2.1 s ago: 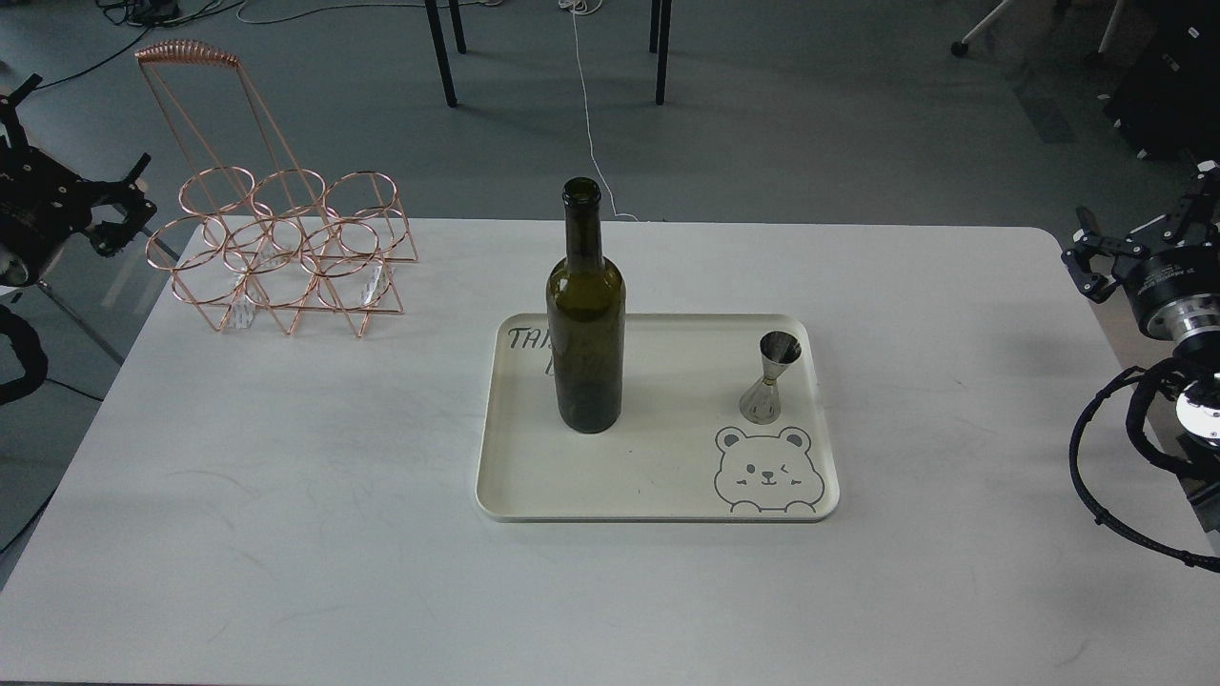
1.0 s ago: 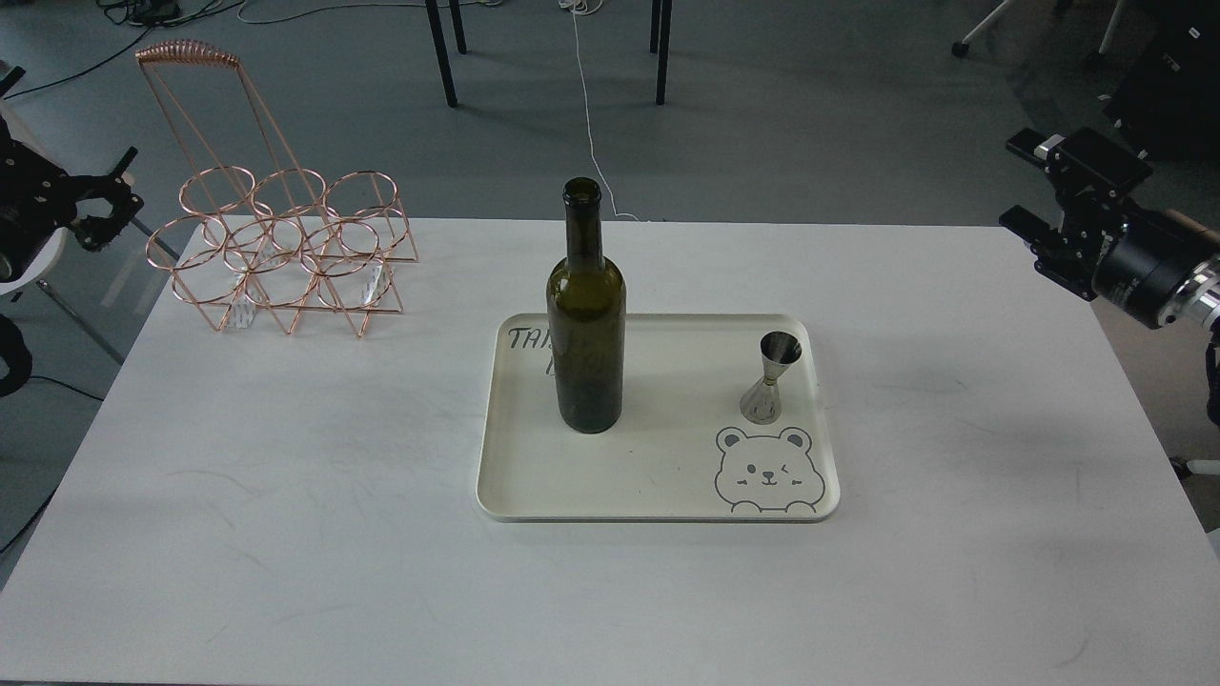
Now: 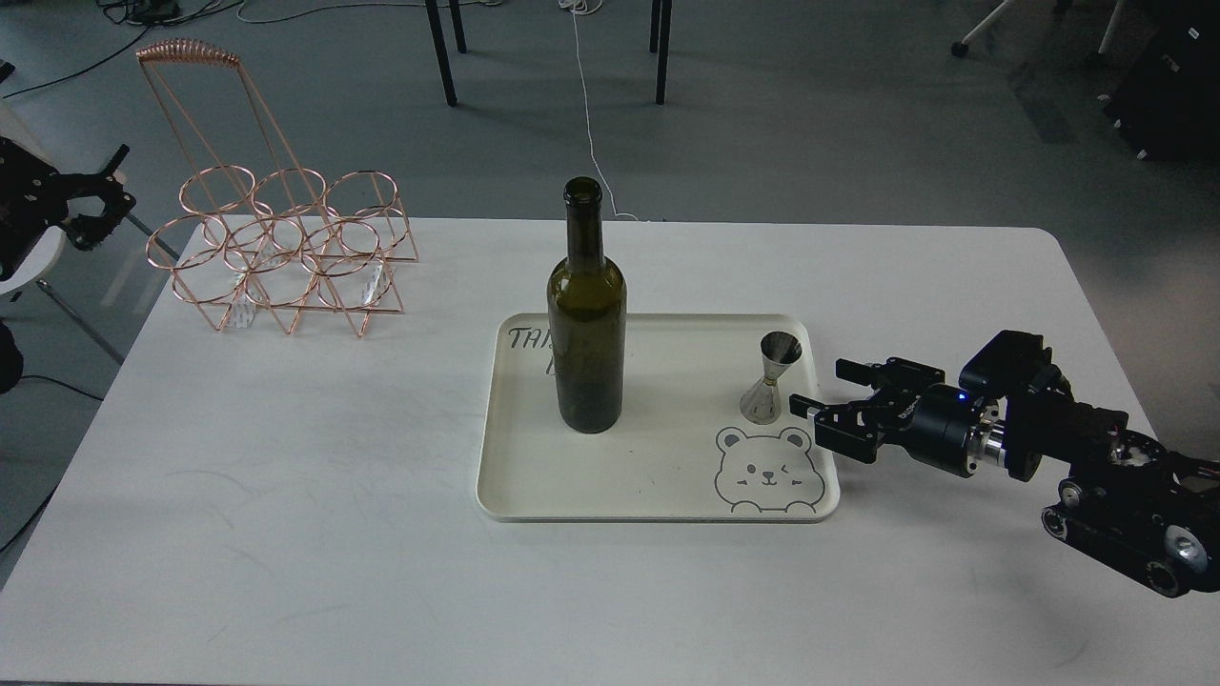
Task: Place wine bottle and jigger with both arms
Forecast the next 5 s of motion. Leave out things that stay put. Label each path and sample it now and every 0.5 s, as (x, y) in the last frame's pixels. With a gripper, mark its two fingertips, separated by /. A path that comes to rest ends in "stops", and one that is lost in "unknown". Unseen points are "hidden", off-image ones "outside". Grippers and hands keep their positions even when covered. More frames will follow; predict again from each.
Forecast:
steel jigger: (770, 377) (771, 377) (774, 373) (828, 353) (946, 336) (977, 380) (966, 383) stops
robot's left gripper: (17, 78)/(122, 147) (22, 81)/(126, 149) (22, 80)/(126, 149) (17, 79)/(122, 148) (18, 78)/(123, 147) (22, 76)/(126, 146) (14, 70)/(119, 140) outside/(84, 129) (52, 32)/(105, 132) (369, 183)/(321, 206) (499, 248)/(440, 218)
robot's right gripper: (795, 404)/(832, 375) (744, 382)/(772, 360) (753, 375)/(760, 370) (784, 333)/(785, 332) (926, 334)/(930, 332) (949, 375)/(966, 367) (934, 392)/(983, 369) (1052, 339)/(1115, 325) (1050, 95)/(1080, 137) (1112, 17)/(1078, 97) outside/(1093, 77)

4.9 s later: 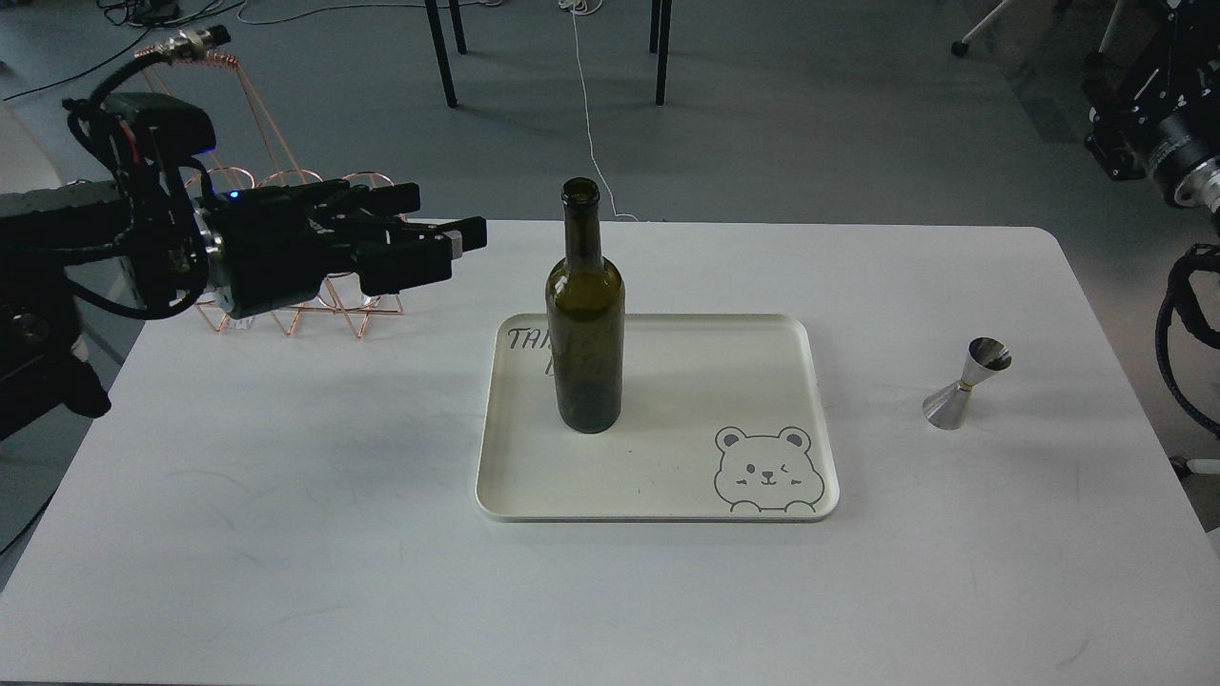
dark green wine bottle: (585, 322) (585, 322) (585, 322) (585, 322) (566, 281) (388, 144) (292, 114) (293, 142) (316, 189) (324, 216) (320, 219)
robot's left gripper: (482, 240)/(424, 216) (594, 280)/(543, 240) (611, 258)/(563, 227) (614, 245)/(593, 232) (570, 187)/(562, 182) (348, 21)/(338, 18) outside (251, 22)/(240, 21) (305, 100)/(272, 93) (330, 108)/(260, 102) outside/(123, 50)
robot's right gripper: outside/(1094, 76) outside/(1075, 77) stops

